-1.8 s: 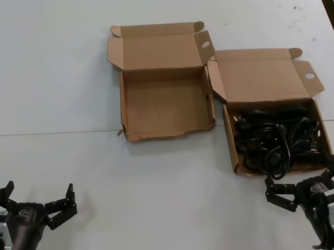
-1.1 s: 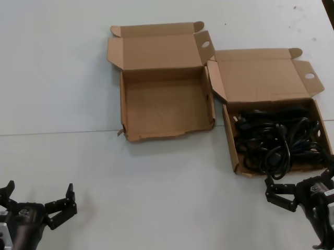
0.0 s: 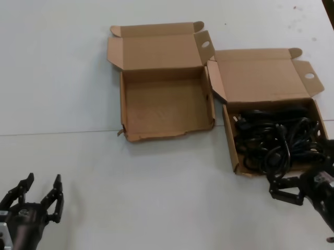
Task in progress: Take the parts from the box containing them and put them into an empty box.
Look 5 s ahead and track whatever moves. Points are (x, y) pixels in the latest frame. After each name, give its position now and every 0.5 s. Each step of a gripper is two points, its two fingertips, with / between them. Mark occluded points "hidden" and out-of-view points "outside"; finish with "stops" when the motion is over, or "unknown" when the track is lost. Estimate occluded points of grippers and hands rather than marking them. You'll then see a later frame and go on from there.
bundled black power cord: (289, 146) (289, 146) (289, 146) (289, 146) (289, 146) (290, 148) (291, 149) (291, 149) (291, 148) (291, 145) (273, 117)
robot's left gripper: (44, 172)/(71, 172) (51, 171)/(64, 171) (56, 170)/(60, 170) stops
robot's right gripper: (269, 167)/(321, 140) (257, 180)/(301, 145) (248, 175)/(277, 125) (258, 181)/(255, 126) (266, 173)/(257, 121) (288, 173)/(271, 124) (290, 175)/(275, 127) (293, 178)/(280, 142) (281, 174)/(276, 157) (276, 164)/(275, 157) (267, 133)/(266, 129)

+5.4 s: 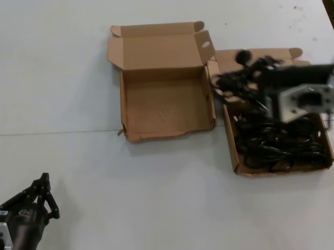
bundled black power cord: (245, 79) (194, 54) (180, 68) (179, 74) (171, 86) (163, 99) (160, 104) stops
robot's left gripper: (56, 170)/(60, 170) (56, 170)/(60, 170) (56, 170)/(60, 170) (56, 170)/(60, 170) (56, 170)/(60, 170) (56, 170)/(60, 170) (55, 170)/(61, 170) (51, 171)/(65, 171) (39, 173)/(75, 173) (31, 176)/(80, 176) (26, 178)/(83, 178)
robot's right gripper: (229, 86)/(228, 81) (177, 56)/(177, 52) (165, 70)/(165, 66) (166, 73)/(167, 66) (167, 70)/(172, 52) (176, 71)/(192, 31) (175, 94)/(201, 40) (187, 103)/(222, 51) (204, 114)/(247, 70) (225, 129)/(273, 93) (248, 148)/(300, 122)

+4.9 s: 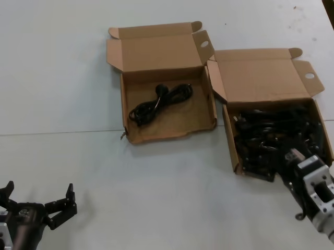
robot's right gripper: (243, 144)/(295, 116) (267, 167)/(321, 148) (270, 171)/(325, 153) stops

